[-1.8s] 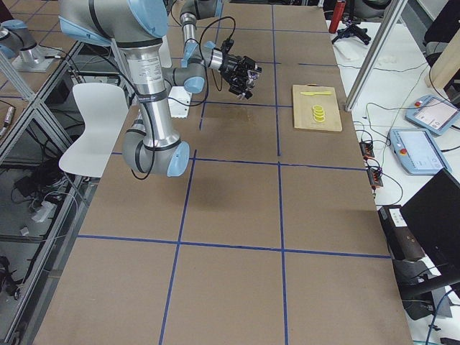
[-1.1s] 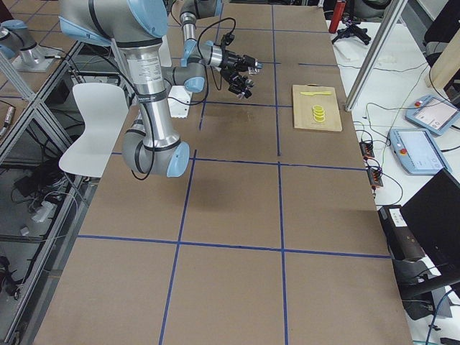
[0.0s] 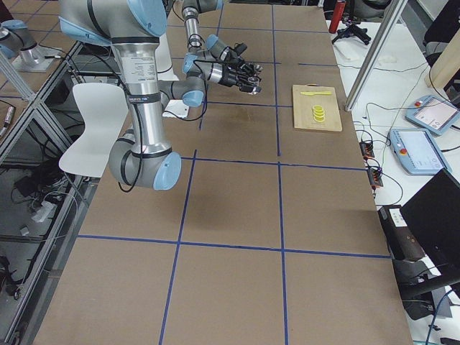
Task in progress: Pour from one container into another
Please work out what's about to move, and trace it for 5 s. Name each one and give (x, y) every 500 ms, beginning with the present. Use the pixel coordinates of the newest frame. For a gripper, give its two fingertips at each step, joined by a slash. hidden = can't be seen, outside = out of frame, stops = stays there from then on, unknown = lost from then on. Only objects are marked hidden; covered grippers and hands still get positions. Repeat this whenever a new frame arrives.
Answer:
small clear glass cup: (254, 88) (256, 102) (257, 105) (258, 105) (258, 105) (259, 106) (258, 109) (257, 119) (256, 129) (255, 133) (254, 136)
steel jigger: (255, 75) (259, 63) (261, 57) (262, 52) (262, 45) (262, 39) (262, 34) (262, 34) (262, 34) (261, 37) (259, 40)
robot's left gripper: (260, 83)/(258, 84) (265, 68)/(264, 70) (267, 61)/(267, 63) (269, 55)/(269, 57) (272, 47)/(271, 49) (267, 39)/(267, 41) (267, 37)/(268, 39) (267, 37)/(268, 39) (267, 37)/(268, 39) (268, 35)/(268, 36) (266, 38)/(266, 39)
robot's right gripper: (258, 85)/(261, 90) (260, 100)/(261, 106) (262, 102)/(264, 109) (263, 103)/(264, 110) (264, 104)/(264, 111) (264, 104)/(265, 111) (264, 104)/(265, 111) (263, 119)/(263, 126) (262, 130)/(261, 138) (261, 134)/(260, 142) (260, 138)/(258, 146)

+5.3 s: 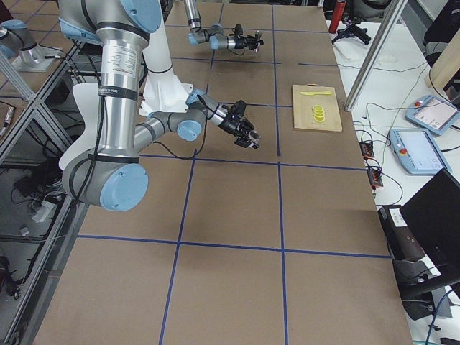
small clear glass cup: (254, 139) (254, 140) (254, 141) (254, 145) (253, 150) (253, 154) (252, 155) stops
steel jigger: (257, 42) (256, 44) (255, 46) (254, 47) stops
robot's left gripper: (262, 43)/(263, 45) (260, 47)/(261, 48) (260, 48)/(260, 50) (259, 48)/(260, 50) (259, 49)/(259, 51) (259, 49)/(259, 51) (259, 49)/(259, 52) (256, 48)/(258, 55) (255, 50)/(256, 57) (253, 47)/(255, 55) (248, 47)/(249, 54)
robot's right gripper: (260, 140)/(258, 148) (259, 141)/(258, 149) (259, 141)/(258, 149) (259, 146)/(257, 154) (259, 154)/(257, 162) (259, 156)/(256, 164) stops

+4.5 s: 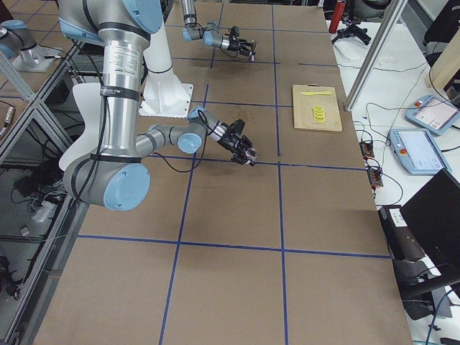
small clear glass cup: (251, 155) (250, 157) (249, 159) (245, 160) (240, 159) (236, 158) stops
robot's left gripper: (253, 47)/(255, 55) (248, 47)/(249, 54) (242, 47)/(243, 54) (240, 47)/(240, 55) (238, 47)/(237, 54) (237, 46)/(237, 53) (237, 46)/(236, 53) (236, 47)/(236, 53) (231, 49)/(230, 55) (226, 51)/(225, 57) (223, 52)/(222, 57)
robot's right gripper: (257, 158)/(254, 165) (257, 159)/(254, 167) (256, 160)/(253, 168) (253, 162)/(250, 170) (248, 160)/(245, 168) (243, 158)/(240, 166) (242, 157)/(240, 165) (242, 157)/(239, 168) (241, 154)/(237, 168) (239, 152)/(235, 166) (230, 147)/(227, 161)

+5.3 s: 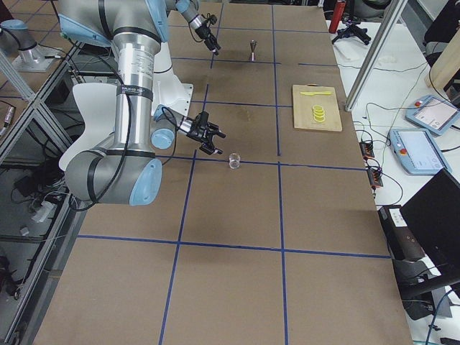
robot's left gripper: (220, 51)/(218, 56) (215, 49)/(213, 53) (221, 45)/(218, 49) (237, 35)/(233, 40) (261, 20)/(255, 27) (279, 5)/(272, 14) outside/(271, 4) outside/(263, 1) outside/(259, 2) stops
robot's right gripper: (225, 138)/(222, 153) (221, 133)/(218, 148) (225, 132)/(223, 146) (238, 137)/(238, 151) (255, 151)/(258, 168) (255, 174)/(263, 192) (252, 182)/(262, 202) (251, 193)/(260, 215) (247, 204)/(252, 227) (244, 221)/(246, 246) (249, 216)/(248, 242)

